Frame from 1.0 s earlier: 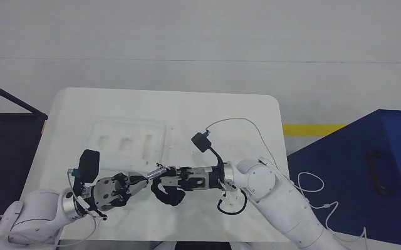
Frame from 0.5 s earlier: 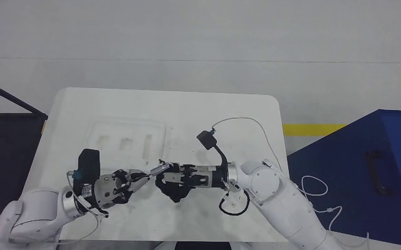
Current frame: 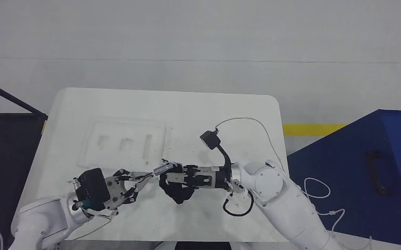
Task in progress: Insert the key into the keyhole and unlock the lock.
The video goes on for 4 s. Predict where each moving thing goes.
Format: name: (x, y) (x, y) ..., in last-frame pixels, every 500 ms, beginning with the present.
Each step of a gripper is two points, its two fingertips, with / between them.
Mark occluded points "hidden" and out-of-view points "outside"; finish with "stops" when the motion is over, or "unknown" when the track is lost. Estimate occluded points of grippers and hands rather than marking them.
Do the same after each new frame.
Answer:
black chain lock: (175, 184) (173, 188) (174, 187) (178, 187) (183, 187) (187, 184) (190, 179) stops
small metal key: (150, 174) (150, 181) (154, 173) (162, 171) (172, 170) (179, 168) (181, 165) stops
robot's left gripper: (153, 173)/(153, 173) (153, 181)/(154, 181) (120, 159)/(135, 197) (88, 134)/(56, 147) stops
robot's right gripper: (165, 177)/(165, 176) (165, 179)/(166, 178) (170, 173)/(170, 173) (179, 169)/(179, 169) (194, 166)/(194, 166) (200, 160)/(222, 161) (209, 159)/(245, 151) stops

